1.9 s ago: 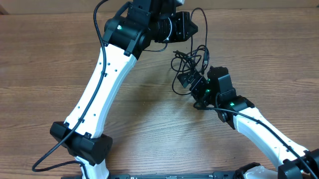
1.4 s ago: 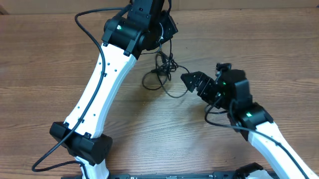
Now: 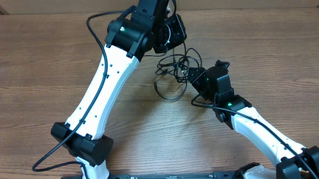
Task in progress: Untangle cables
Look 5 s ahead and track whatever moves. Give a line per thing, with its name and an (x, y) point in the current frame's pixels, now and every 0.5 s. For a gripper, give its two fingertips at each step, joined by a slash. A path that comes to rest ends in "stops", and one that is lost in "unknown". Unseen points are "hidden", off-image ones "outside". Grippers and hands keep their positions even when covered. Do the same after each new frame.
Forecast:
thin black cable: (178, 62) (188, 60) (177, 60) (172, 55) (159, 76) (157, 81) (156, 79) (155, 77) (155, 77) (157, 76) (160, 74)
black cable with silver USB plug: (178, 67) (195, 74) (205, 79) (210, 80) (193, 80) (189, 81) (190, 81) (191, 83) (190, 84) (192, 82) (195, 80)
black cable with small plugs: (173, 81) (189, 85) (204, 93) (209, 95) (188, 91) (186, 91) (186, 91) (185, 92) (183, 91) (185, 88) (190, 85)
robot's left gripper: (185, 36)/(185, 35) (187, 40)/(187, 40) (149, 41)/(149, 41) (140, 40)/(140, 40) (135, 41)/(139, 40) (152, 59)/(163, 57) (169, 85)/(179, 83) (167, 88)/(178, 87) (169, 90)/(170, 90) (162, 85)/(173, 84) (176, 68)/(189, 64)
robot's right gripper: (192, 71)/(197, 78) (212, 82)/(215, 85) (228, 87)/(229, 89) (231, 90)/(231, 90) (208, 82)/(208, 82) (202, 79)/(202, 79) (202, 79)/(202, 79) (201, 80)/(202, 80) (201, 80)/(202, 80) (202, 80)/(203, 82) (203, 83)/(205, 87)

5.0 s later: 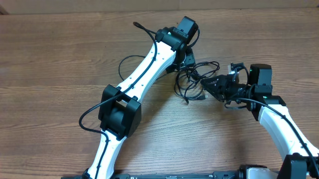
thin black cable: (160, 74) (160, 74) (161, 74) (163, 72) (169, 67) (174, 62) (178, 58) (181, 57) (181, 52) (175, 46) (160, 50)
black cable with silver USB plug: (195, 80) (194, 81) (189, 81) (179, 78) (181, 79) (182, 81) (180, 82) (175, 79) (179, 73) (193, 70) (208, 77)
black cable with small plugs: (190, 85) (188, 87) (184, 89) (177, 89) (181, 95) (184, 101) (184, 103) (182, 101) (189, 97) (211, 91) (229, 93)
robot's left gripper: (176, 68)/(189, 64) (183, 73)/(183, 73) (176, 71)/(176, 71) (181, 65)/(181, 65) (191, 68)/(191, 67) (197, 51)/(197, 51) (189, 34)/(189, 34) (191, 27)/(191, 27) (194, 9)/(195, 9) (158, 6)/(158, 6) (100, 8)/(100, 8)
robot's right gripper: (203, 83)/(205, 87) (204, 85)/(206, 88) (204, 85)/(207, 89) (191, 79)/(195, 85) (191, 76)/(194, 83) (190, 86)/(193, 91) (195, 90)/(200, 95) (175, 82)/(183, 84) (184, 79)/(192, 81) (215, 81)/(218, 83) (243, 90)/(243, 90)

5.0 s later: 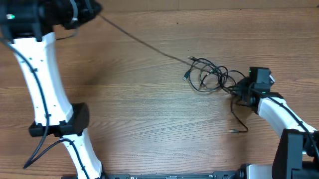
thin black cable: (160, 50) (148, 53) (131, 70) (145, 79) (149, 81) (149, 81) (148, 81) (145, 79) (142, 76) (147, 75) (152, 82)
black cable with silver USB plug: (208, 77) (209, 80) (200, 81) (197, 81) (197, 82) (197, 82) (196, 82) stops
black cable with small plugs: (229, 93) (228, 93) (223, 91) (220, 96) stops
robot's left gripper: (100, 8)/(100, 8) (68, 10)/(68, 10) (45, 16)/(45, 16) (103, 17)/(103, 17) (114, 21)/(114, 21) (112, 21)/(113, 21) (112, 21)/(113, 21) (112, 21)/(113, 21) (122, 24)/(122, 24) (144, 41)/(144, 41) (132, 41)/(133, 41)
robot's right gripper: (243, 90)/(243, 90) (244, 88)/(244, 88) (251, 80)/(256, 86) (239, 80)/(245, 87) (213, 78)/(221, 82) (196, 84)/(204, 88) (197, 87)/(200, 90) (200, 91)/(200, 91) (171, 75)/(171, 75) (157, 65)/(157, 65) (170, 78)/(178, 77)

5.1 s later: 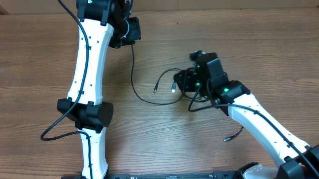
thin black cable: (153, 82) (157, 87) (157, 86) (157, 86) (149, 86) (64, 42) (44, 41) (26, 40) stops
robot's left gripper: (134, 42)/(134, 42) (153, 58)/(153, 58) (155, 72)/(160, 73) (158, 81)/(162, 83) (138, 77)/(138, 77) (44, 39)/(44, 39) (17, 24)/(17, 24) (12, 33)/(14, 32) (6, 42)/(27, 29) (42, 14)/(65, 0) (160, 35)/(183, 30)
robot's right gripper: (176, 78)/(185, 78) (206, 79)/(214, 83) (208, 78)/(217, 83) (209, 78)/(219, 83) (209, 78)/(219, 83) (209, 78)/(219, 83) (209, 77)/(220, 83) (206, 78)/(217, 83) (203, 75)/(217, 83) (225, 73)/(246, 86) (257, 78)/(276, 97)

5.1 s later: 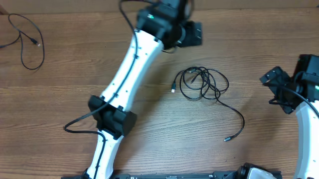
black cable with silver USB plug: (195, 84) (195, 84) (195, 84) (195, 84) (197, 84) (199, 82) (207, 64) (208, 56) (211, 52) (215, 45) (212, 43)
black cable with small plugs: (220, 98) (220, 98) (220, 98) (220, 98) (222, 98) (224, 94) (223, 79) (220, 72) (215, 70) (214, 63) (209, 57)
robot's left gripper: (179, 43)/(201, 39) (205, 66)/(222, 61) (214, 80)/(226, 74) (213, 76)/(225, 72) (213, 80)/(223, 75) (219, 76)/(219, 76) (219, 51)/(219, 51) (225, 40)/(225, 40) (233, 35)/(233, 35) (236, 27)/(237, 27) (236, 27)/(236, 27)
robot's right gripper: (265, 80)/(282, 101) (268, 81)/(285, 103) (268, 80)/(285, 102) (268, 81)/(284, 103) (268, 81)/(284, 103) (266, 81)/(282, 103) (253, 74)/(265, 96) (240, 62)/(250, 82) (219, 68)/(226, 81) (219, 68)/(220, 82) (219, 59)/(218, 70)

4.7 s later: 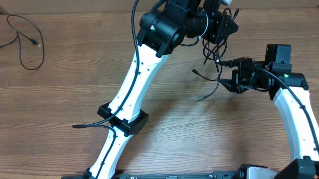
black cable with silver USB plug: (216, 43) (209, 44) (202, 45) (175, 44) (138, 44) (160, 43) (179, 42) (186, 46) (195, 45) (198, 32) (184, 32)
black cable with small plugs: (213, 61) (206, 54) (199, 47) (173, 47) (141, 62) (160, 62) (177, 62) (183, 68) (195, 73) (201, 69) (176, 61)
robot's left gripper: (236, 27)/(236, 27) (238, 26)/(238, 26) (171, 12)/(171, 12) (121, 17)/(121, 17) (142, 17)/(142, 17) (162, 14)/(162, 14) (177, 19)/(177, 19) (186, 22)/(186, 22) (200, 28)/(200, 28) (156, 17)/(157, 17) outside
robot's right gripper: (218, 66)/(218, 80) (221, 61)/(221, 62) (277, 89)/(277, 89) (290, 96)/(290, 96) (257, 71)/(260, 80) (216, 57)/(222, 63) (194, 53)/(203, 55) (185, 50)/(193, 57) (187, 51)/(187, 51) (225, 43)/(225, 43) (237, 61)/(237, 61)

